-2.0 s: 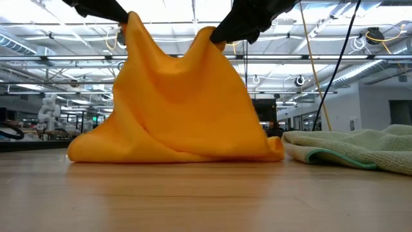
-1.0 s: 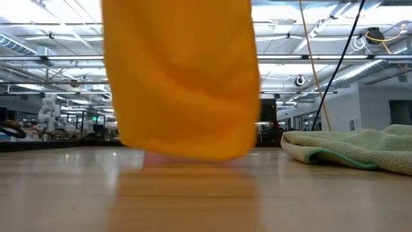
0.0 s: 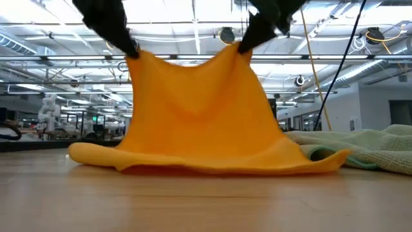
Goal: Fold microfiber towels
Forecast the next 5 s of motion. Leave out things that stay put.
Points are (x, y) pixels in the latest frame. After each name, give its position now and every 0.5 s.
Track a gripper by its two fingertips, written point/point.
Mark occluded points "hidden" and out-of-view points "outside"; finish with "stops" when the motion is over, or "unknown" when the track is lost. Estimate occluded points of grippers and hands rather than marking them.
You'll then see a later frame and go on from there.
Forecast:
orange microfiber towel: (198, 122) (184, 90) (179, 75) (206, 129) (206, 133) (207, 134) (210, 142) (214, 149) (219, 157) stops
robot's left gripper: (138, 56)/(138, 56) outside outside (144, 59)/(144, 59) (120, 87)/(120, 86) (106, 97)/(106, 97) (87, 102)/(86, 102) (76, 127)/(75, 127) (77, 134)/(66, 129) (135, 78)/(129, 70) (141, 135)/(138, 136)
robot's right gripper: (238, 51)/(238, 51) outside outside (247, 57)/(247, 57) (264, 76)/(264, 76) (293, 76)/(293, 77) (319, 125)/(319, 125) (330, 117)/(330, 117) (379, 103)/(363, 122) (397, 67)/(355, 108) (387, 105)/(361, 127)

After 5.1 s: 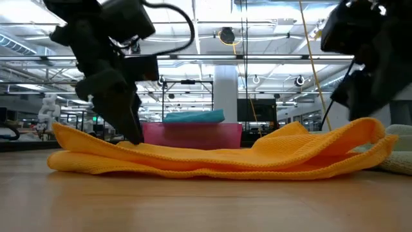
orange microfiber towel: (219, 157) (200, 156) (178, 154) (156, 152) (139, 150) (142, 147) (152, 140) (148, 134) (148, 143) (153, 157) (152, 157)
robot's left gripper: (142, 141)/(138, 142) (118, 159)/(115, 160) (94, 129)/(94, 129) (88, 126)/(88, 126) (90, 124)/(89, 124) (97, 118)/(97, 118) (88, 107)/(87, 107) (51, 79)/(50, 79) (39, 111)/(24, 109) (33, 110)/outside (43, 146)/(28, 140)
robot's right gripper: (380, 100)/(358, 120) (287, 104)/(288, 112) (234, 100)/(238, 109) (237, 135)/(242, 138) (233, 153)/(239, 155) (239, 150)/(239, 150) (242, 117)/(242, 117) (258, 106)/(258, 106) (270, 122)/(267, 121) (304, 119)/(283, 125) (250, 75)/(240, 87)

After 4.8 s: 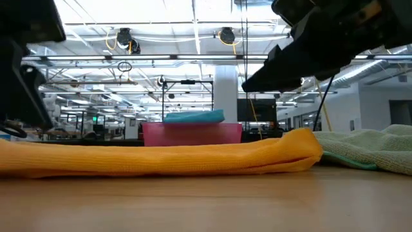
orange microfiber towel: (153, 157) (151, 157) (151, 153) (158, 139) (169, 139) (181, 139) (193, 140) (207, 142) (215, 144) (214, 146) (213, 148)
robot's left gripper: (51, 127)/(41, 124) (42, 164)/(20, 162) (54, 140)/(52, 140) (73, 95)/(73, 95) (106, 53)/(106, 51) (162, 58)/(162, 56) (180, 95)/(181, 92) (205, 100)/(206, 91) (210, 74)/(206, 48) (178, 103)/(175, 93) (178, 106)/(158, 120)
robot's right gripper: (258, 79)/(247, 89) (227, 89)/(222, 100) (161, 96)/(168, 103) (201, 110)/(196, 114) (207, 152)/(207, 152) (188, 163)/(188, 163) (225, 128)/(224, 128) (259, 96)/(259, 96) (246, 83)/(246, 84) (228, 123)/(228, 124) (234, 155)/(234, 155)

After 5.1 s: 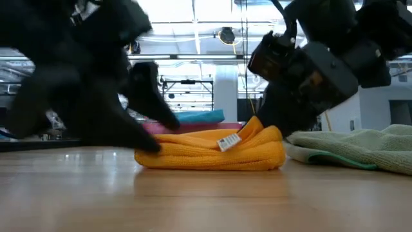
orange microfiber towel: (212, 149) (216, 143) (215, 124) (210, 110) (203, 109) (195, 109) (191, 109) stops
robot's left gripper: (179, 124)/(160, 145) (173, 158)/(171, 161) (179, 112)/(178, 112) (191, 92)/(191, 92) (199, 72)/(199, 72) (182, 104)/(182, 105) (170, 105)/(169, 108) (207, 82)/(208, 82) (205, 114)/(205, 114) (206, 97)/(207, 97) (191, 64)/(191, 63)
robot's right gripper: (233, 146)/(233, 147) (230, 103)/(229, 103) (226, 83)/(230, 85) (242, 29)/(252, 25) (254, 40)/(264, 36) (262, 43)/(272, 42) (257, 45)/(267, 44) (257, 45)/(267, 44) (263, 61)/(272, 59) (267, 79)/(274, 79) (329, 108)/(316, 121)

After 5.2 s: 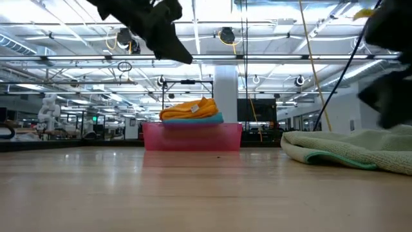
green microfiber towel: (360, 149) (354, 151) (336, 115) (295, 103) (275, 102) (262, 110) (247, 122) (245, 121) (247, 117) (244, 97) (236, 64)
robot's left gripper: (190, 63)/(190, 61) (194, 23)/(196, 15) (235, 22)/(242, 8) (246, 27)/(259, 12) (245, 54)/(268, 65) (238, 34)/(239, 35) (222, 52)/(222, 52) (218, 60)/(219, 60) (215, 64)/(215, 64) (194, 17)/(195, 17) outside
robot's right gripper: outside/(381, 122) outside (317, 61)/(314, 65) (270, 12)/(270, 14) (261, 17)/(261, 18) (262, 36)/(262, 39) (383, 66)/(348, 90) (379, 133)/(350, 131) (332, 159)/(329, 157) (317, 45)/(317, 45) outside

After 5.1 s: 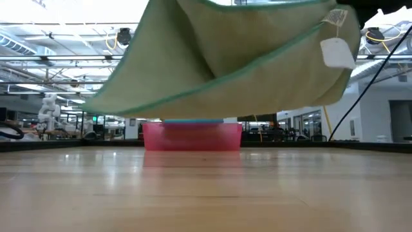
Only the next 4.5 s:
green microfiber towel: (235, 58) (241, 106) (274, 116) (277, 117) (280, 117) (277, 122) (257, 137) (248, 142) stops
robot's left gripper: outside (175, 30)/(176, 29) (176, 101)/(172, 113) (119, 87)/(108, 97) (129, 145)/(115, 159) (120, 156)/(119, 157) (135, 57)/(135, 57) (135, 61)/(135, 61) (123, 75)/(123, 75) (123, 79)/(123, 79)
robot's right gripper: outside (331, 11)/(330, 12) (328, 16)/(327, 17) (325, 22)/(325, 22) (325, 22)/(325, 22) (326, 22)/(325, 22) (354, 21)/(344, 30) (372, 106)/(359, 113) (346, 135)/(341, 147) (347, 132)/(346, 133)

